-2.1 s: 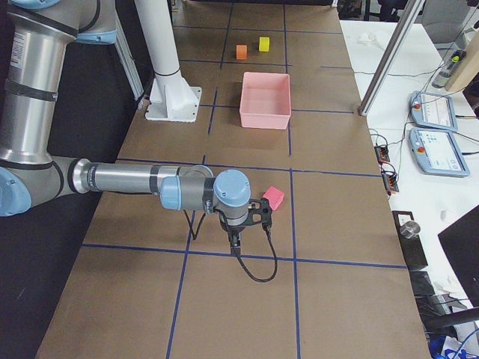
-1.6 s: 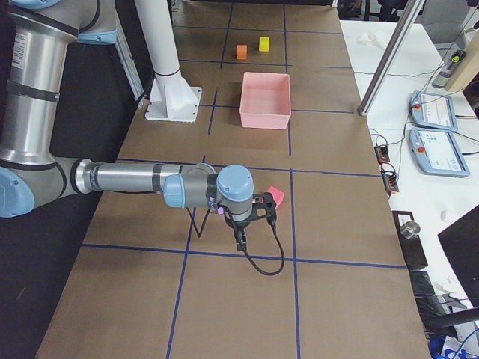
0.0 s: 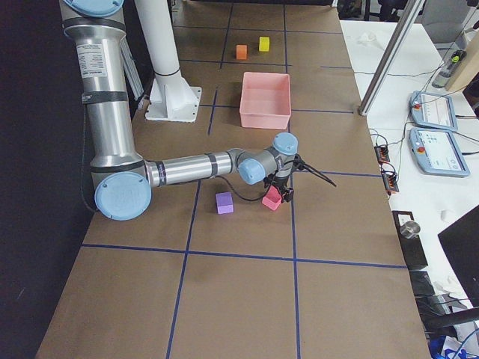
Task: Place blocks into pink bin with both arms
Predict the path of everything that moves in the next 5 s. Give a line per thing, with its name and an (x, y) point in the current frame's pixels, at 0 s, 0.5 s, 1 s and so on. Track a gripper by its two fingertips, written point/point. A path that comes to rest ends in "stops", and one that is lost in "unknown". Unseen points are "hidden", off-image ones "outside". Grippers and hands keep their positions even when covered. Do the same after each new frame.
red block: (272, 198) (271, 193) (271, 177) (275, 131) (265, 98) (263, 97) (261, 102) stops
robot's left gripper: outside outside outside outside outside outside/(267, 1) (269, 13)/(265, 18) (265, 26)/(265, 32) (264, 36)/(263, 42) (262, 41)/(262, 46) (265, 43)/(265, 47)
robot's right gripper: (266, 187)/(281, 201) (262, 192)/(275, 204) (269, 178)/(278, 187) (274, 130)/(278, 141) (266, 94)/(264, 104) (258, 84)/(255, 95) (263, 85)/(262, 98) (270, 93)/(271, 108) (271, 98)/(273, 113) (270, 102)/(272, 116) (269, 103)/(272, 118)

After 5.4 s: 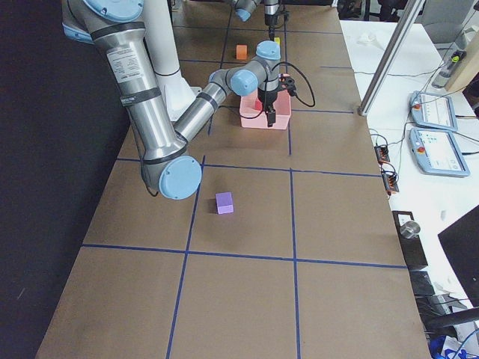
purple block: (224, 203) (224, 203) (224, 203) (224, 203) (224, 203) (224, 203) (224, 203) (233, 183) (244, 158) (255, 133) (257, 108)
yellow block: (275, 44) (282, 49) (273, 72) (275, 88) (280, 93) stops
robot's left gripper: (272, 44)/(272, 47) (279, 49)/(280, 52) (270, 68)/(271, 72) (266, 69)/(269, 76) (266, 69)/(268, 75) (265, 70)/(267, 76) (264, 70)/(266, 76) (264, 70)/(266, 76) (263, 66)/(264, 73) (263, 55)/(259, 62) (266, 38)/(261, 45)
robot's right gripper: (264, 112)/(270, 127) (250, 139)/(258, 155) (235, 164)/(244, 181) (234, 182)/(240, 201) (230, 189)/(232, 209) (225, 190)/(227, 209) (220, 194)/(223, 212) (219, 193)/(222, 207) (230, 171)/(233, 183) (249, 129)/(250, 139) (254, 94)/(254, 102)

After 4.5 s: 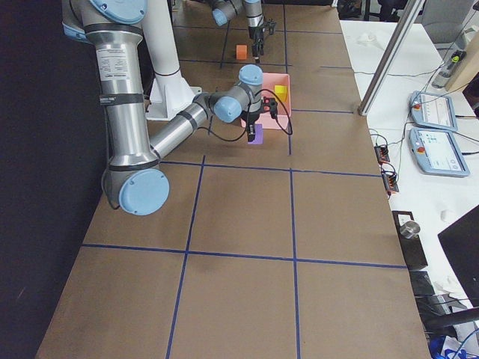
purple block: (255, 134) (257, 108) (258, 94) (253, 107) (251, 114) (251, 114) (251, 114) (251, 114) (251, 114) (251, 114) hidden
orange block: (241, 52) hidden hidden hidden hidden hidden hidden (246, 47) (252, 51) (258, 66) (255, 90)
robot's left gripper: (263, 55)/(259, 62) (267, 38)/(261, 46) (259, 30)/(255, 38) (251, 34)/(251, 41) (242, 43)/(242, 50) (242, 47)/(242, 55) (242, 50)/(242, 55) (246, 47)/(246, 52) (254, 51)/(254, 55) (261, 60)/(262, 66) (264, 51)/(262, 59)
robot's right gripper: (248, 129)/(250, 140) (254, 94)/(254, 103) (255, 84)/(253, 95) (255, 83)/(253, 96) (254, 87)/(252, 99) (253, 88)/(252, 101) (257, 86)/(256, 100) (262, 92)/(264, 106) (266, 112)/(272, 126) (264, 135)/(273, 151) (254, 163)/(264, 182)

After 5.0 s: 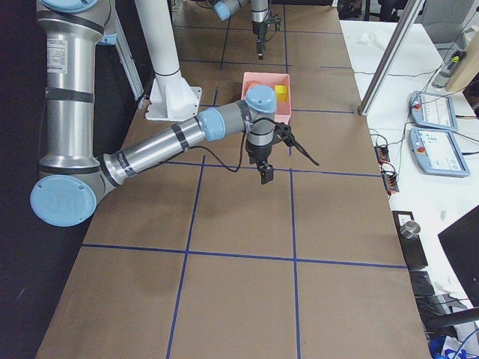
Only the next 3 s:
robot's left gripper: (264, 50)/(262, 59) (274, 30)/(269, 38) (277, 3)/(272, 10) outside outside stops
robot's right gripper: (253, 164)/(264, 182) (238, 199)/(246, 222) (230, 219)/(234, 245) stops

